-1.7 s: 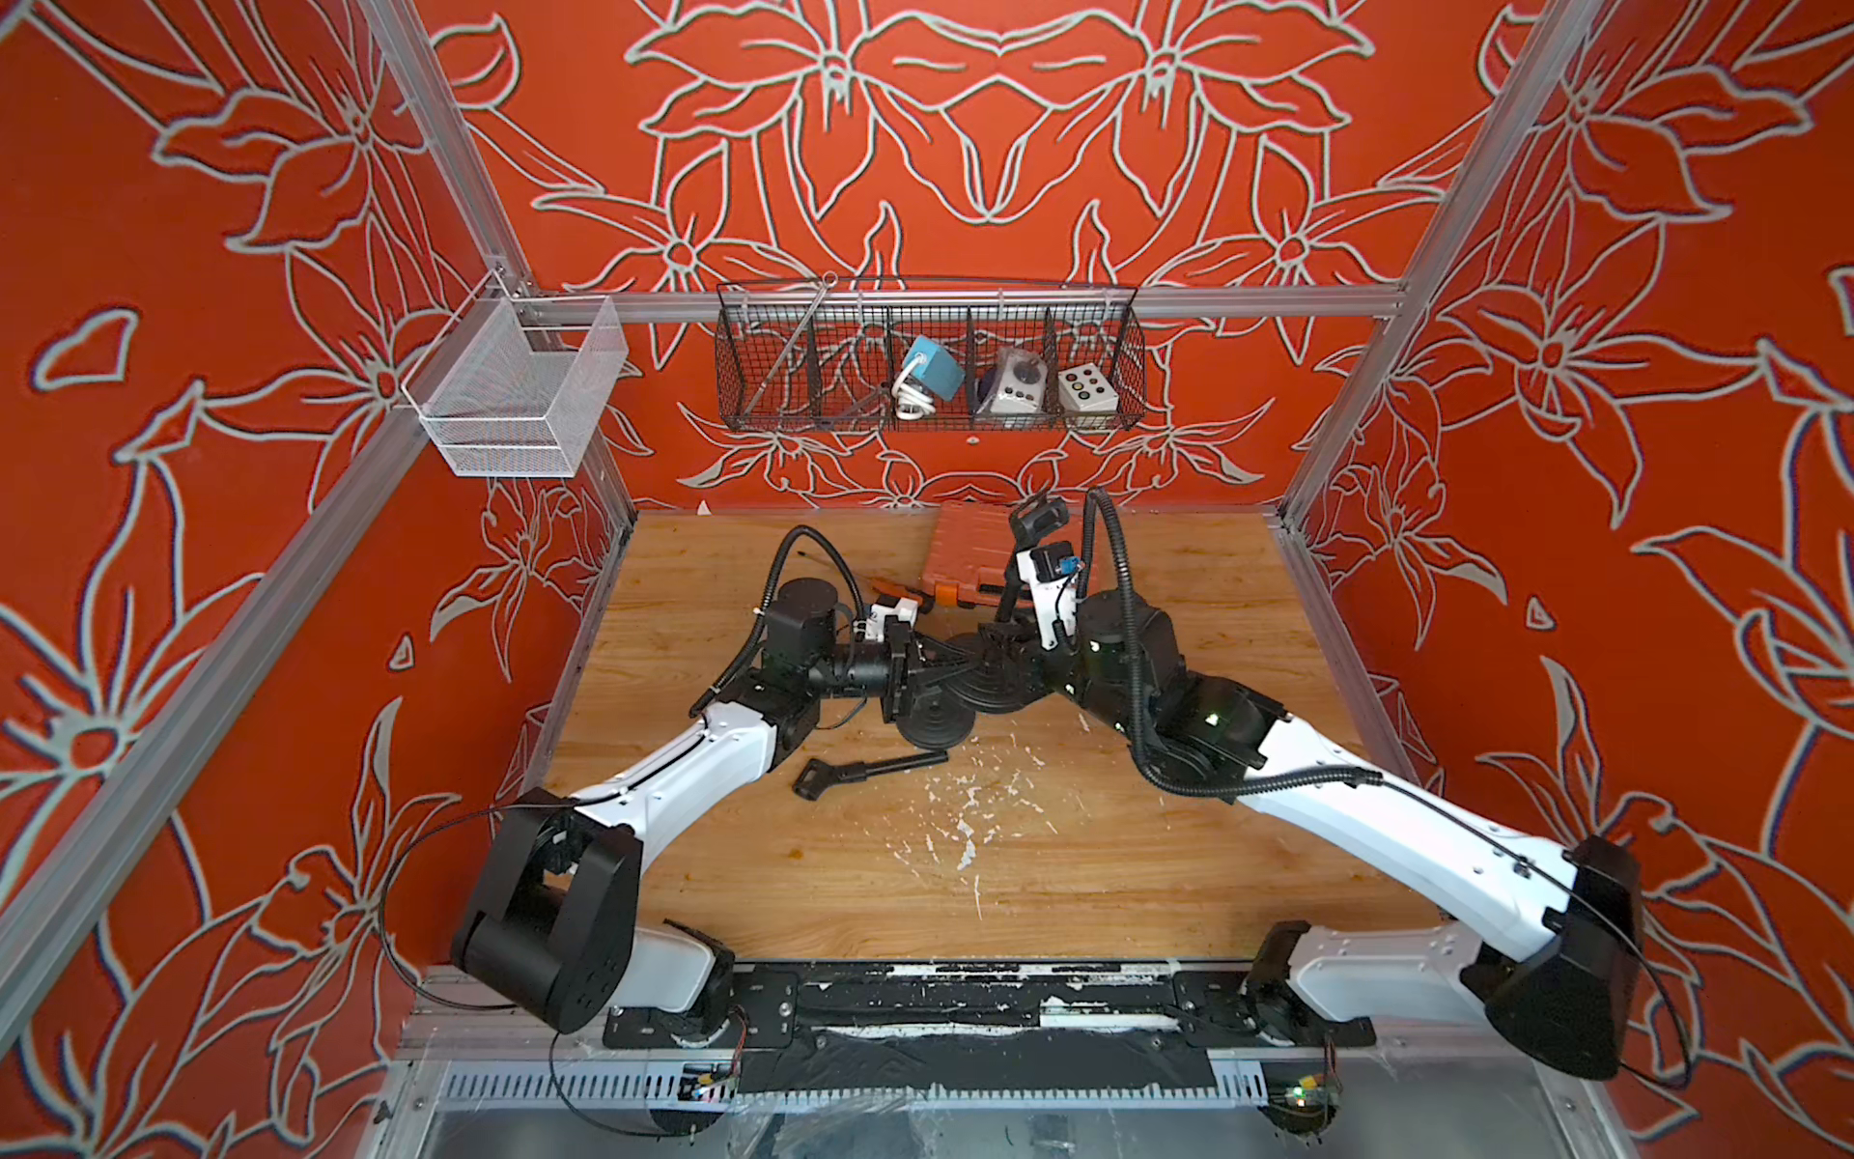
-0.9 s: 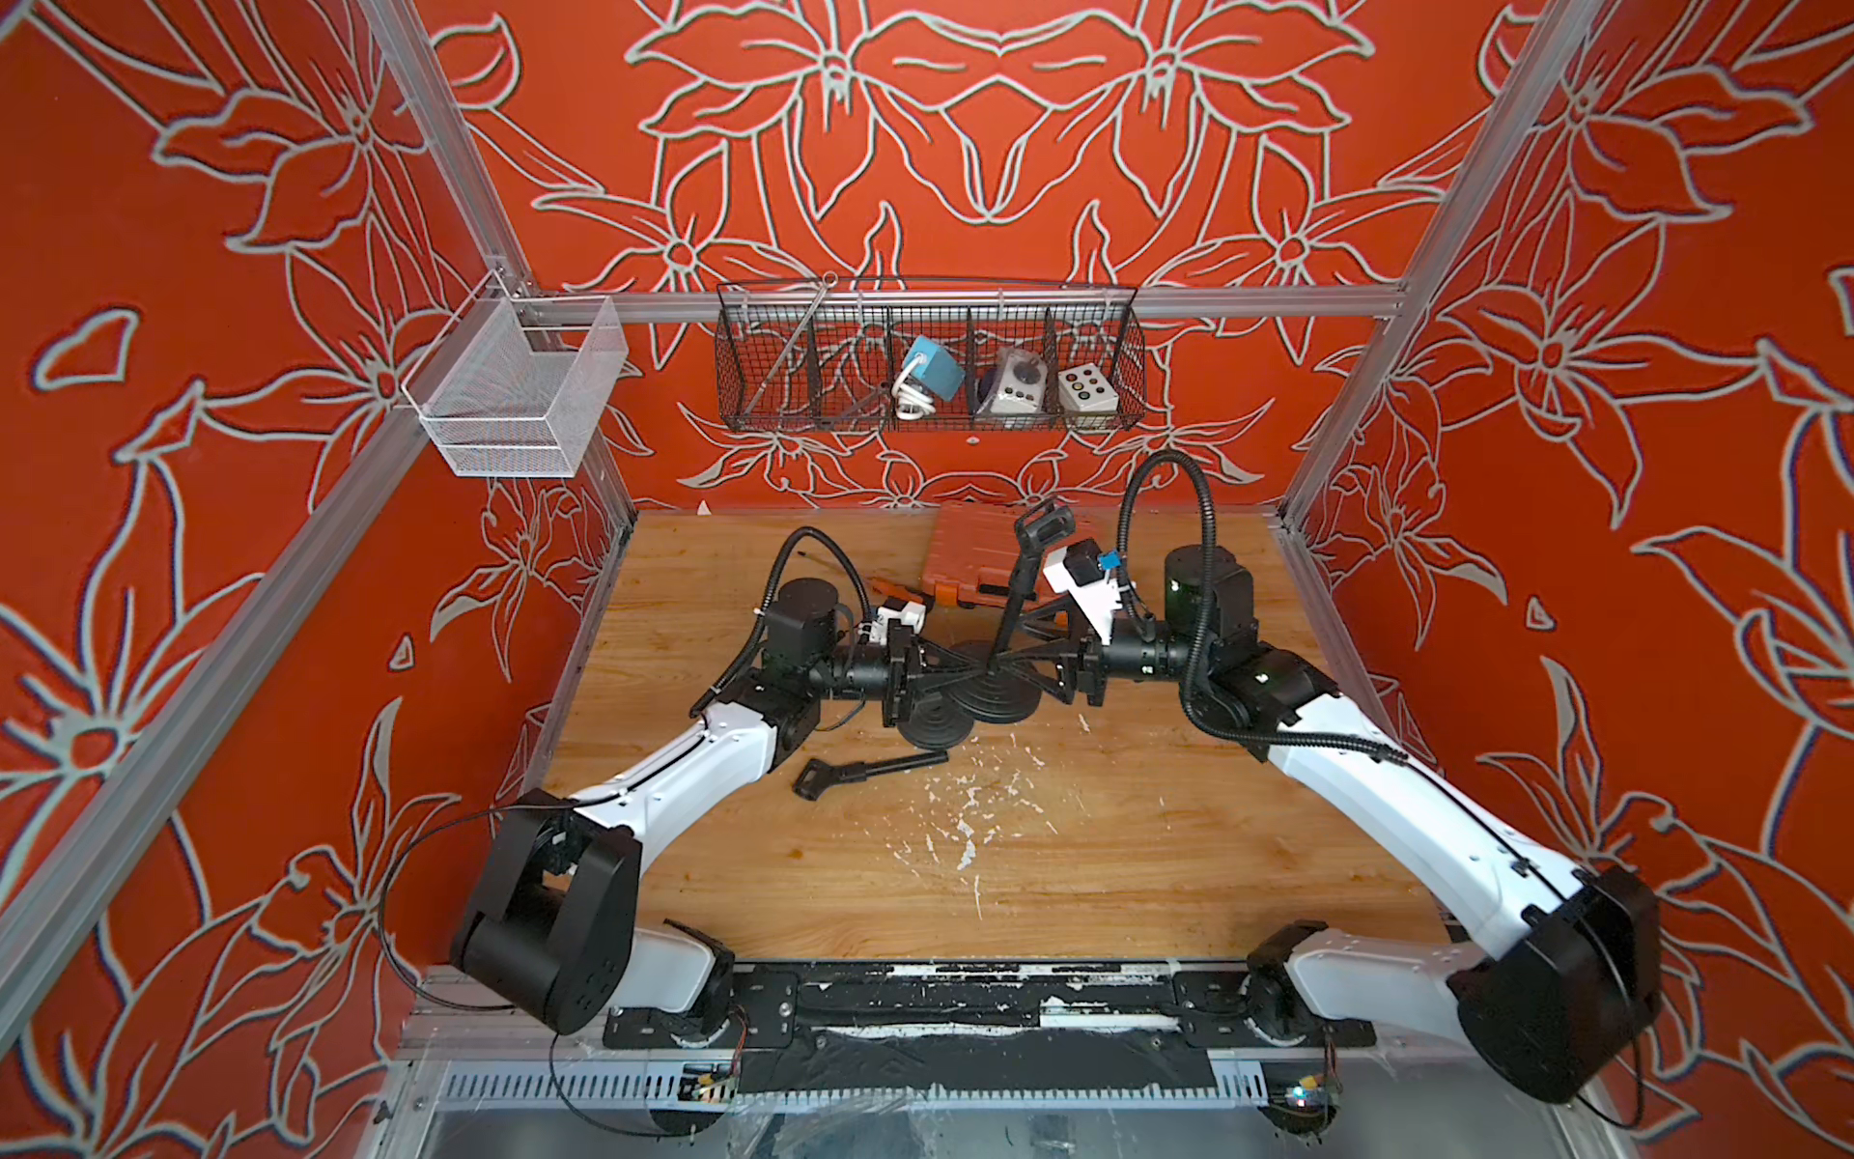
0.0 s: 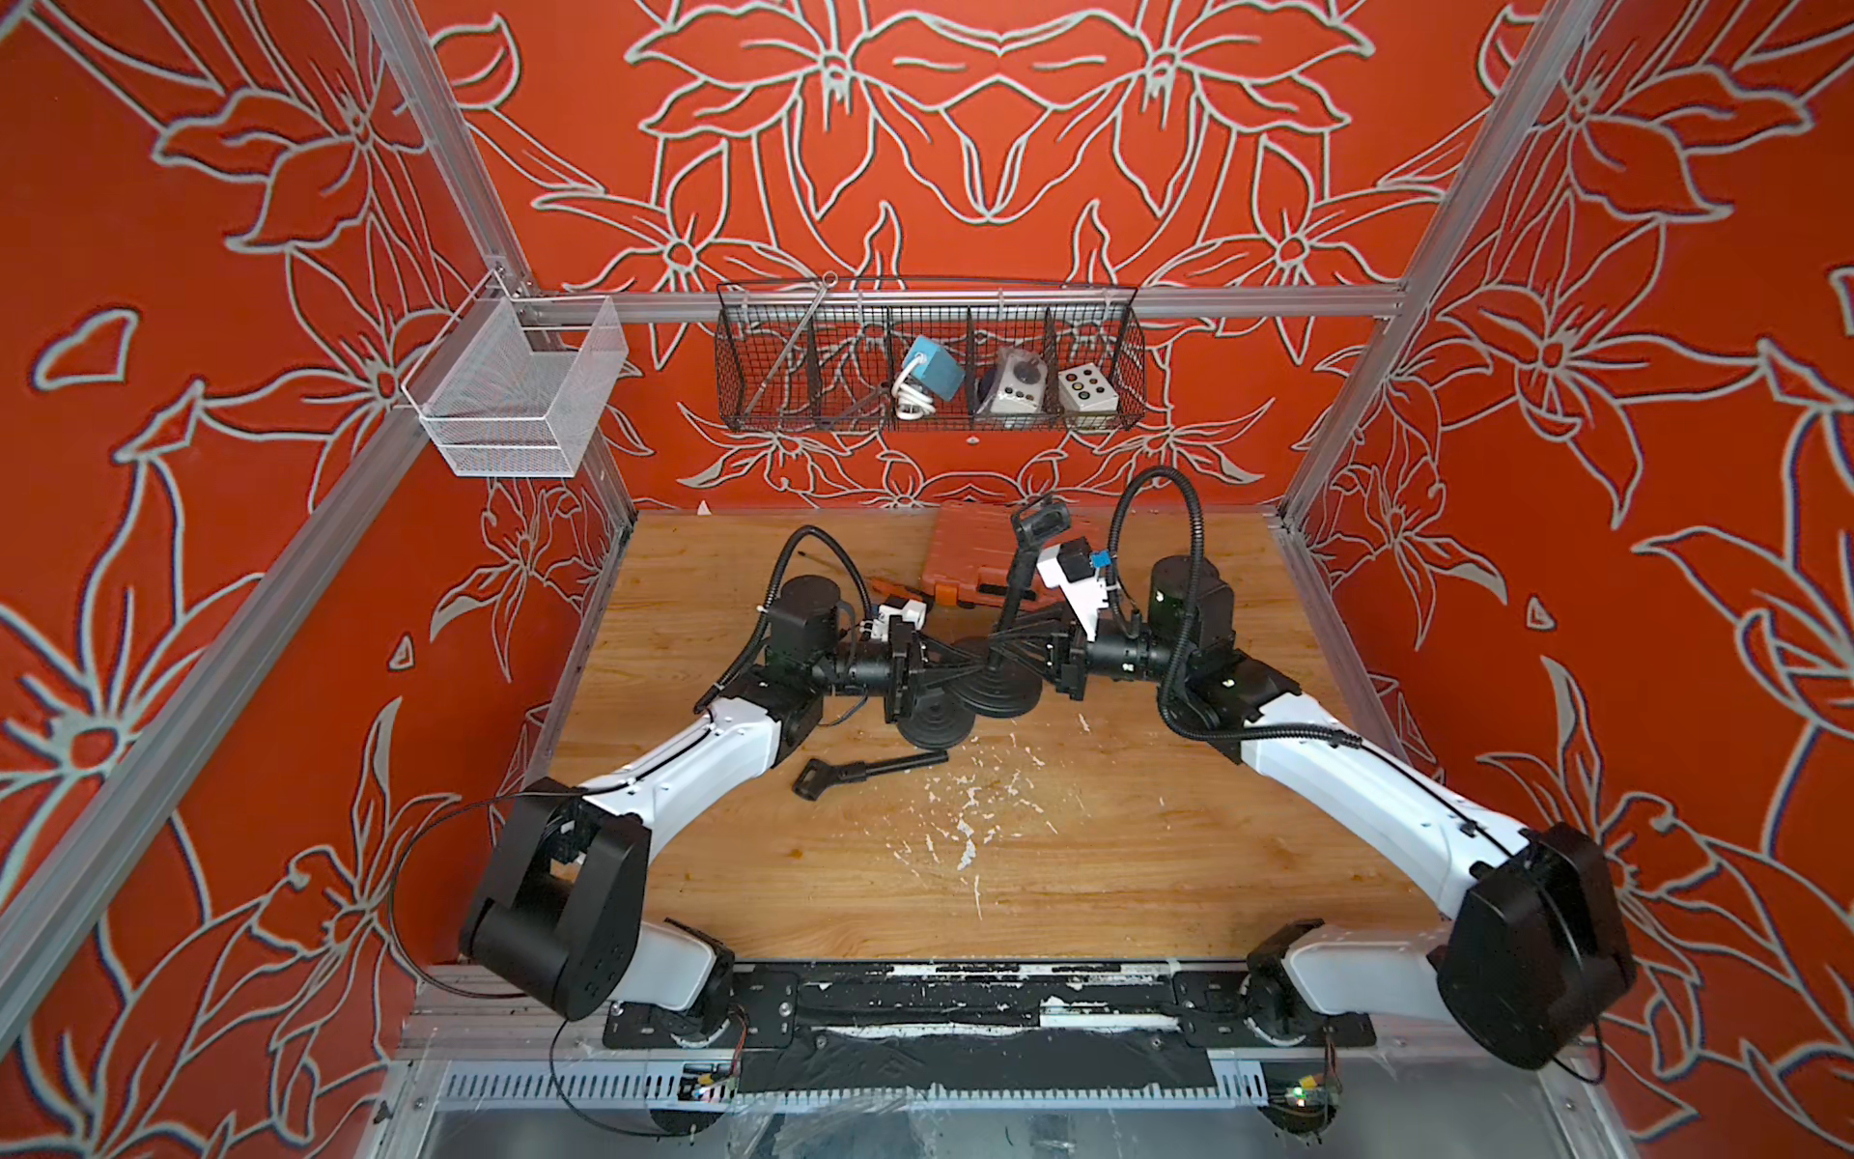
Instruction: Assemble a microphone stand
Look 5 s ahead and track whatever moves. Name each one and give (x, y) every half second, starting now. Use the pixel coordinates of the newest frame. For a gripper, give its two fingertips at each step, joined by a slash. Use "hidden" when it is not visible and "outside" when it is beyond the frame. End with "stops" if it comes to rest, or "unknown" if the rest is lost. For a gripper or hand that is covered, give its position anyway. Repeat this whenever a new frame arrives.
robot's right gripper: (992, 637)/(995, 629) (990, 618)/(1002, 614) (1021, 621)/(1045, 597) (1004, 644)/(1008, 619) (995, 630)/(996, 623) (991, 612)/(1002, 608) (1013, 632)/(1045, 601) (1008, 658)/(1014, 630) (998, 658)/(998, 637) (990, 655)/(990, 645) (986, 632)/(997, 626)

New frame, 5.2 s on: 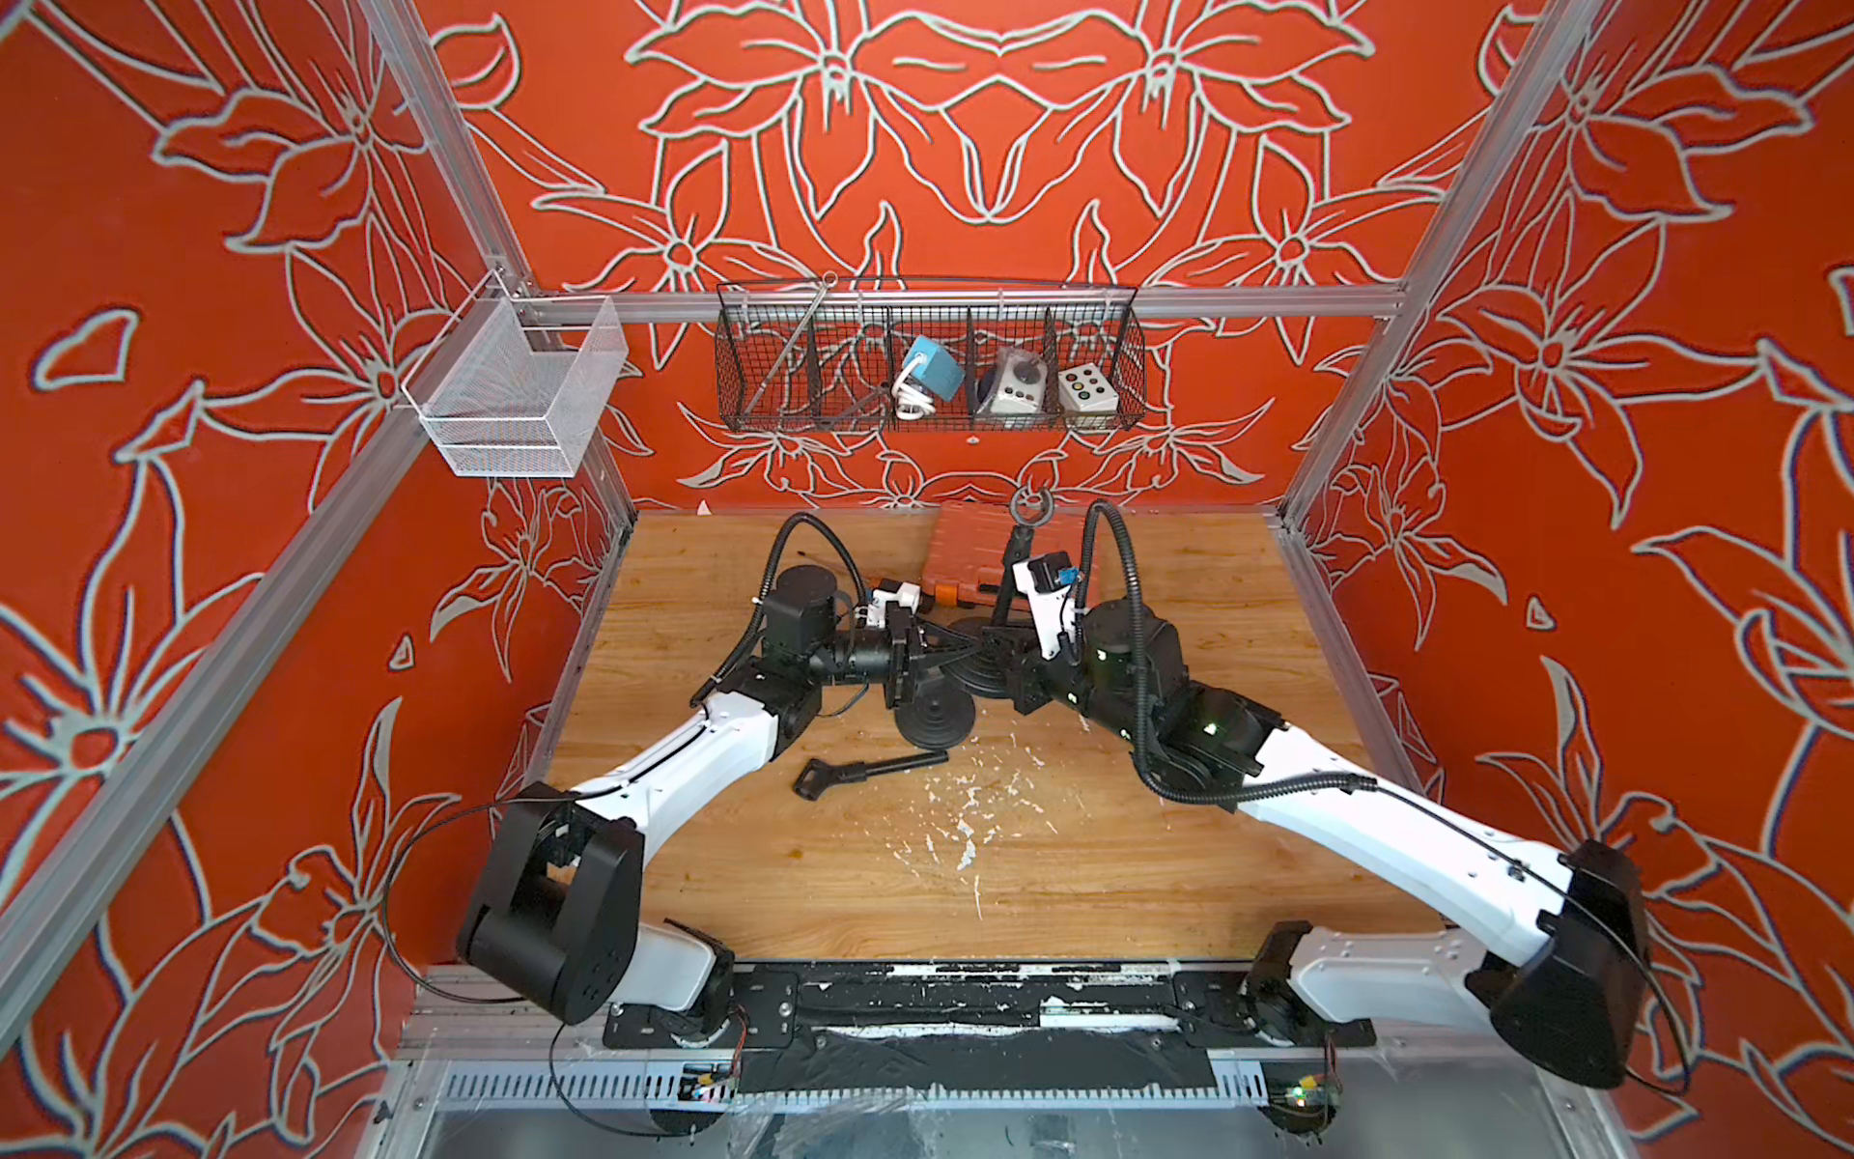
black round stand base: (988, 658) (938, 582) (875, 542) (761, 546) (734, 588) (727, 598) (726, 606) stops
black pole with mic clip: (1014, 553) (999, 507) (985, 542) (827, 475) (760, 502) (741, 519) (726, 533) (706, 552) stops
robot's left gripper: (978, 658)/(980, 648) (932, 583)/(937, 576) (875, 539)/(885, 540) (749, 547)/(754, 539) (722, 591)/(725, 582) (720, 598)/(722, 590) (715, 613)/(718, 597) (699, 648)/(704, 625) (727, 673)/(741, 651) (790, 717)/(814, 704) (765, 728)/(797, 716)
robot's right gripper: (988, 629)/(1000, 623) (1025, 661)/(1066, 634) (1054, 703)/(1097, 683) (1049, 709)/(1091, 688) (1033, 700)/(1075, 681) (1027, 695)/(1068, 677) (1024, 694)/(1066, 677) (1035, 705)/(1077, 687) (1017, 737)/(1046, 706) (954, 765)/(965, 726) (919, 771)/(922, 735)

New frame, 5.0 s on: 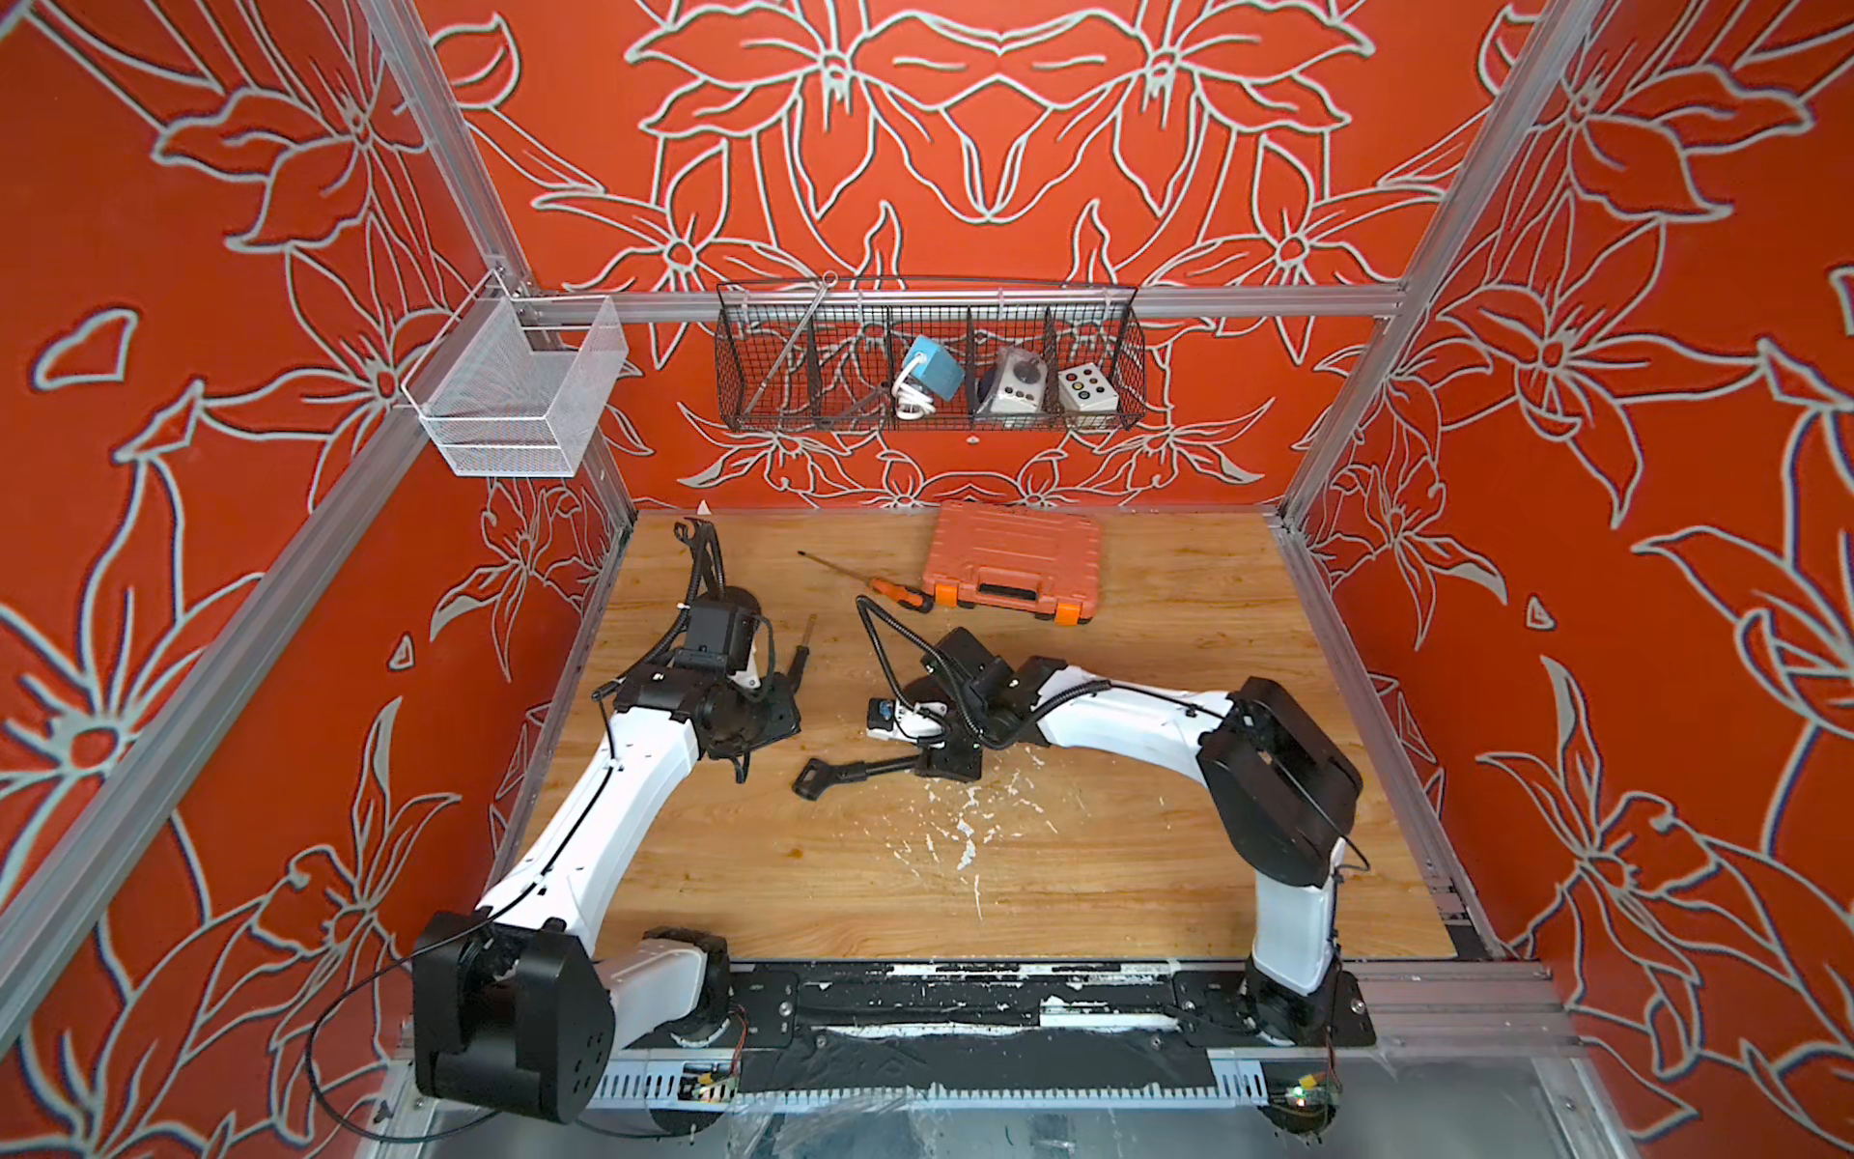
black pole with mic clip: (863, 771) (863, 771) (886, 743) (947, 650) (962, 606) (961, 584) (958, 577) (956, 579) (964, 595) (977, 612) (984, 628)
robot's left gripper: (764, 728)/(795, 716) (766, 734)/(795, 719) (787, 706)/(814, 690) (870, 652)/(888, 641) (928, 618)/(946, 609) (944, 616)/(960, 609) (961, 614)/(973, 610) (972, 612)/(978, 611) (973, 633)/(976, 636) (982, 653)/(985, 657) (980, 650)/(991, 667)
robot's right gripper: (919, 773)/(922, 738) (917, 772)/(918, 749) (937, 773)/(939, 763) (981, 701)/(988, 695) (987, 673)/(994, 668) (981, 649)/(987, 645) (975, 649)/(979, 645) (972, 653)/(977, 649) (985, 653)/(1002, 630) (984, 628)/(991, 605) (978, 615)/(980, 606)

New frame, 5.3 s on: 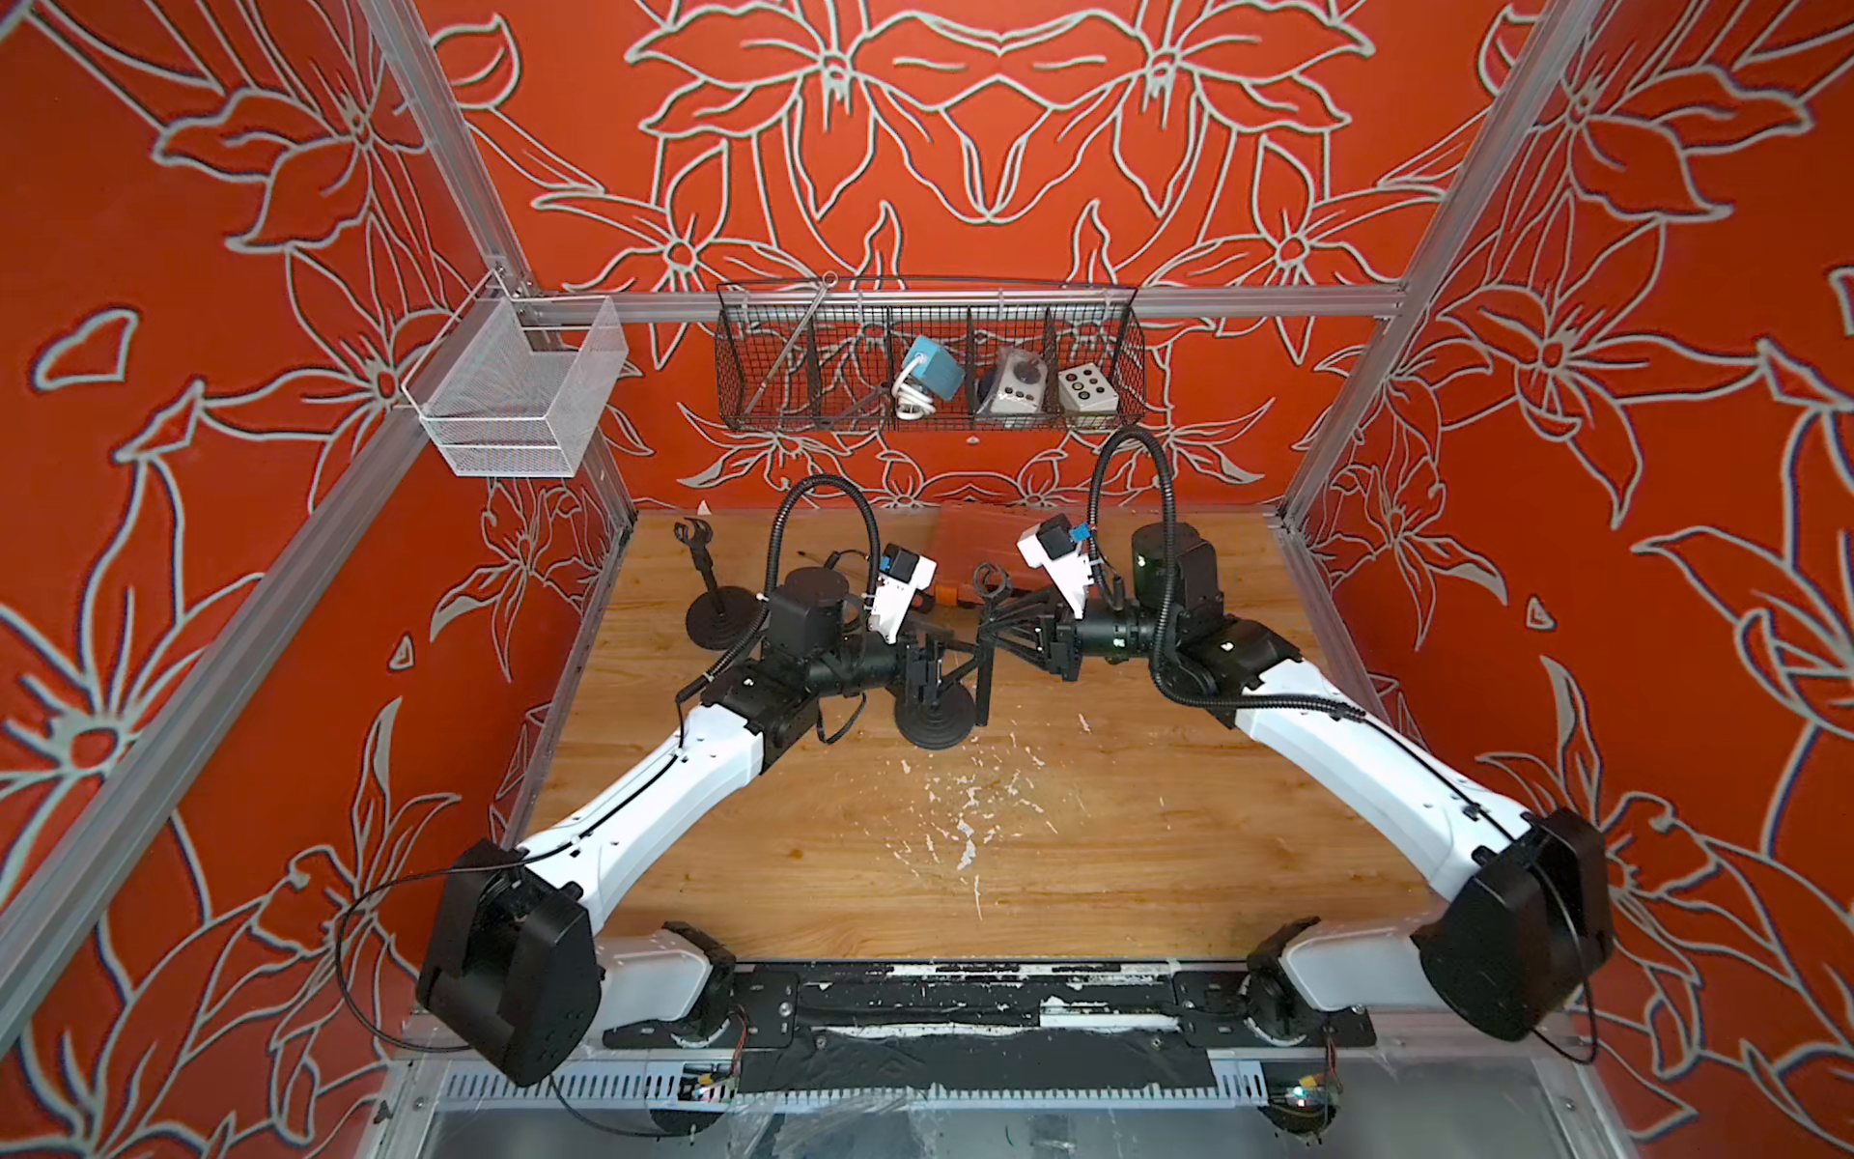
black round stand base: (933, 710) (933, 710) (933, 710) (933, 710) (932, 730) (931, 750) (930, 771) stops
black pole with mic clip: (985, 637) (990, 635) (988, 629) (991, 629) (993, 636) (995, 643) (994, 649) (976, 657) (953, 684) (941, 704) (936, 719)
robot's left gripper: (953, 636)/(982, 653) (869, 691)/(912, 686) (876, 695)/(918, 691) (895, 698)/(936, 700) (896, 697)/(935, 702) (900, 716)/(935, 719) (891, 763)/(927, 767) (884, 762)/(926, 772) (875, 751)/(916, 764) (856, 758)/(900, 768) (855, 755)/(900, 768)
robot's right gripper: (982, 630)/(987, 619) (986, 636)/(994, 624) (982, 629)/(990, 617) (984, 628)/(993, 617) (989, 643)/(998, 632) (990, 647)/(999, 635) (987, 649)/(995, 637) (969, 661)/(976, 647) (947, 686)/(954, 671) (934, 708)/(941, 694) (926, 722)/(933, 708)

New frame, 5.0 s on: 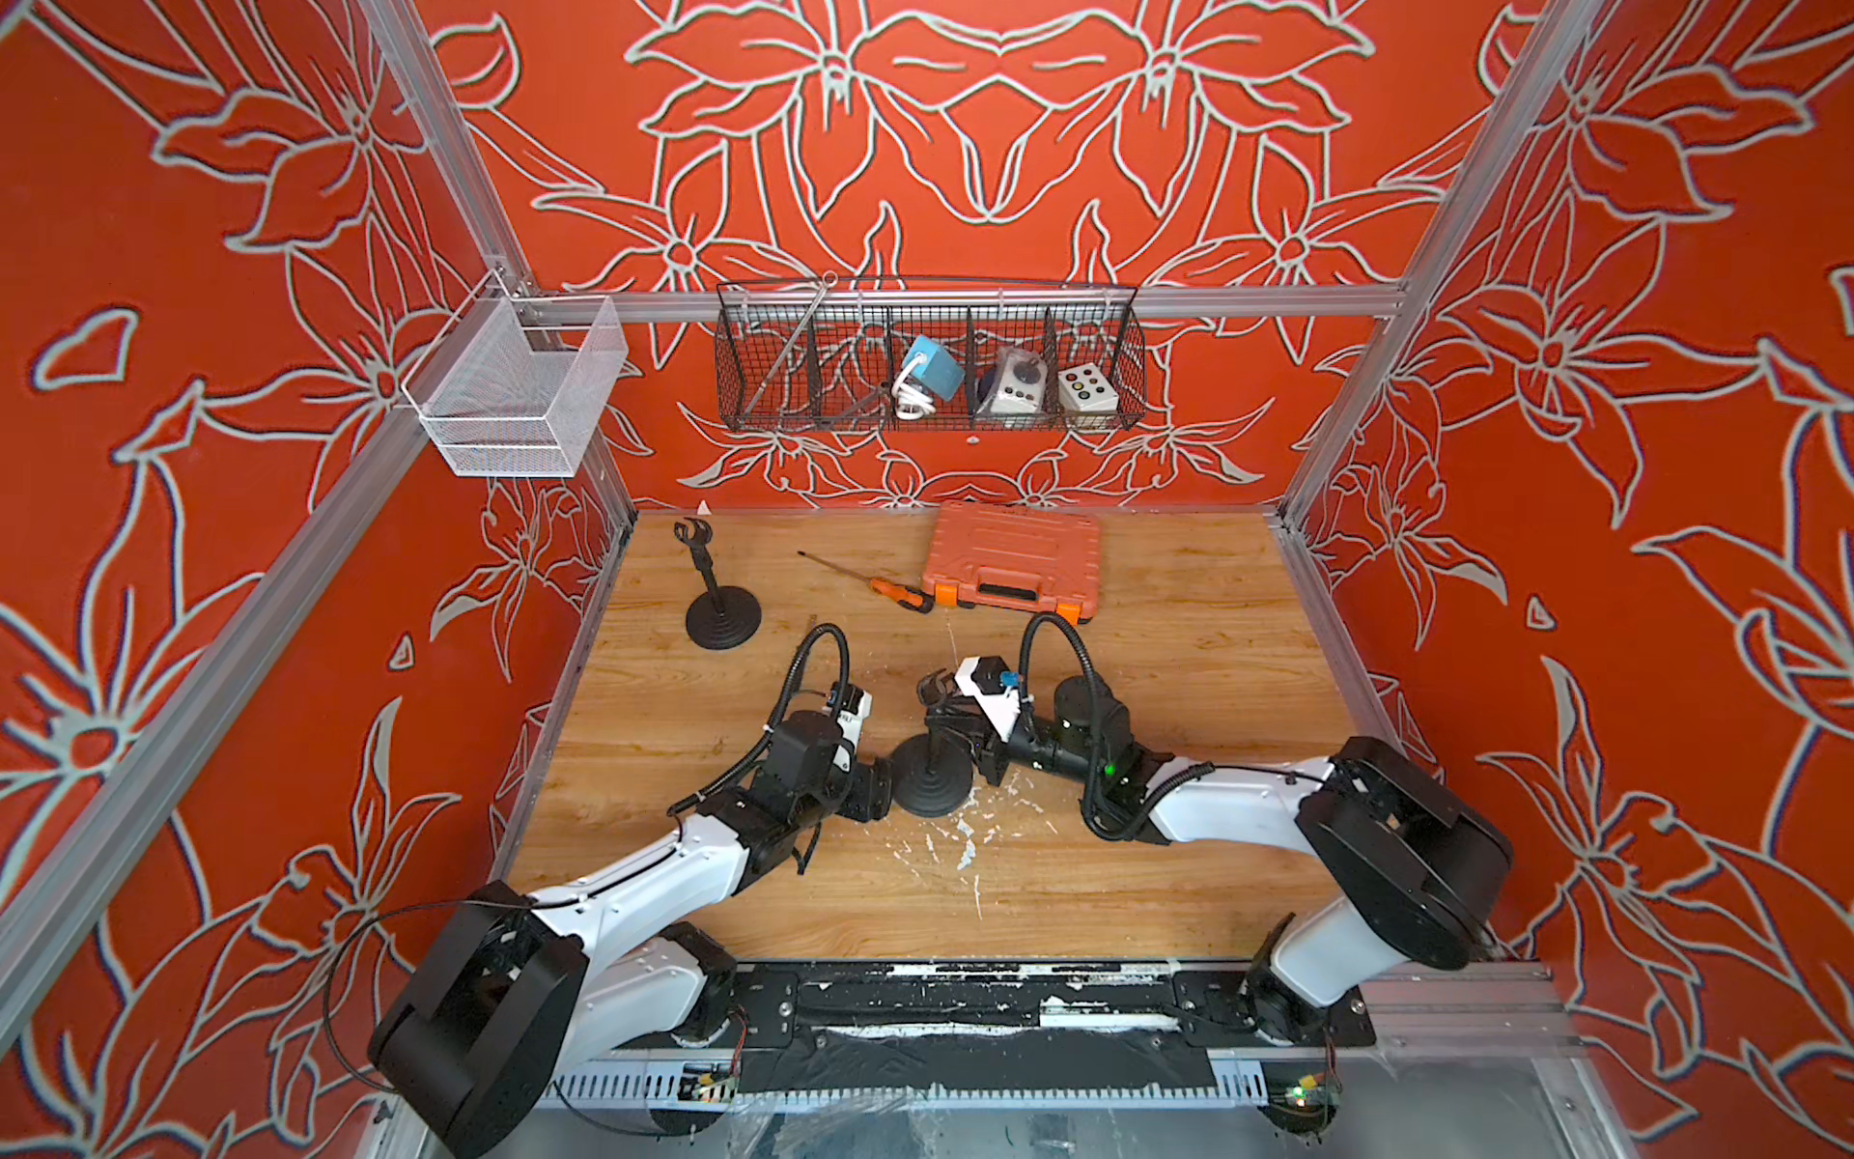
robot's left gripper: (855, 755)/(900, 768) (854, 758)/(900, 771) (855, 758)/(900, 772) (856, 760)/(901, 774) (855, 761)/(901, 775) (855, 761)/(901, 775) (862, 759)/(906, 774) (869, 753)/(906, 773) (876, 735)/(911, 759) (884, 741)/(917, 766) (910, 734)/(938, 758)

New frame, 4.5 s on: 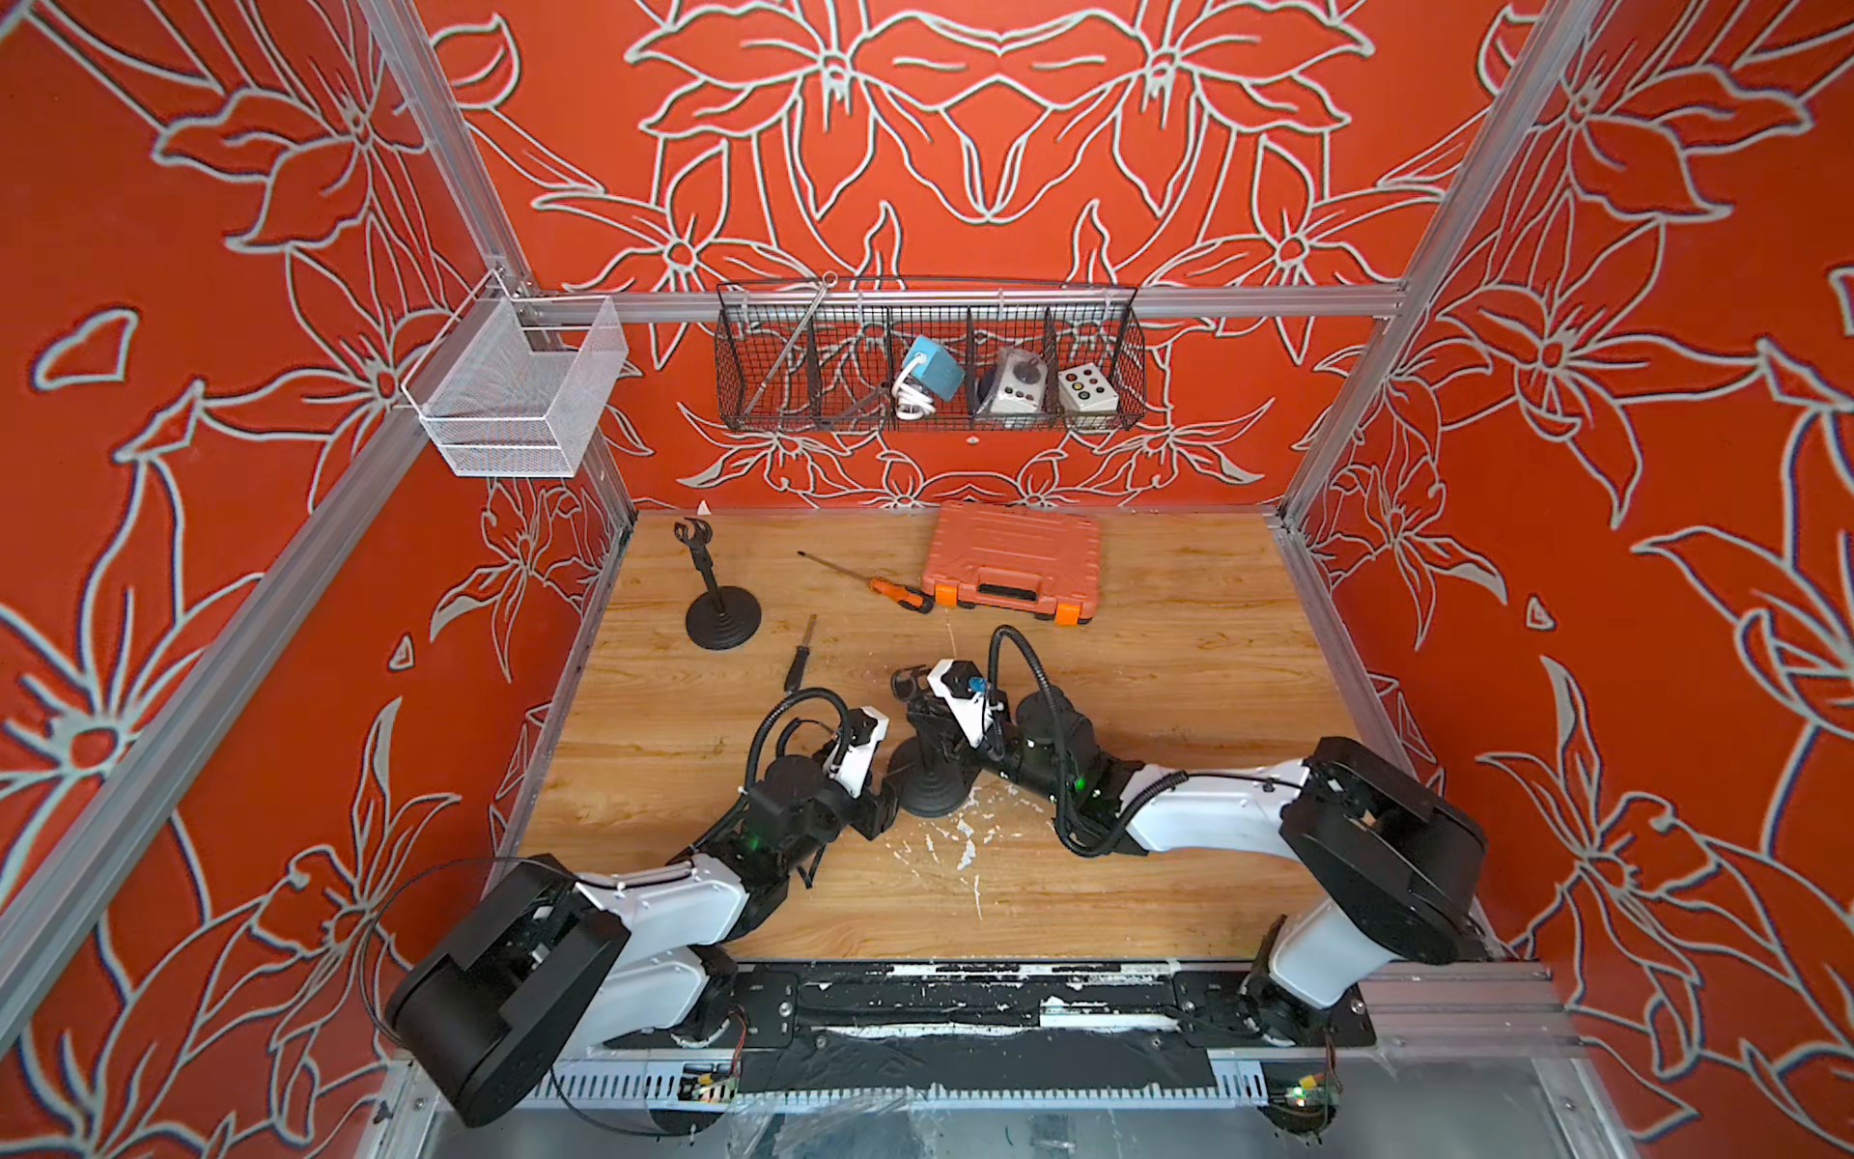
robot's left gripper: (884, 741)/(917, 766) (910, 734)/(938, 758) (917, 736)/(940, 755) (928, 729)/(944, 743) stops
robot's right gripper: (911, 714)/(922, 702) (917, 722)/(929, 709) (920, 724)/(933, 714) (922, 718)/(938, 711) (923, 718)/(938, 710) (917, 738)/(945, 714) (952, 775)/(967, 741) (959, 739)/(963, 704) (939, 721)/(938, 693) (939, 750)/(939, 747) (939, 728)/(952, 685)

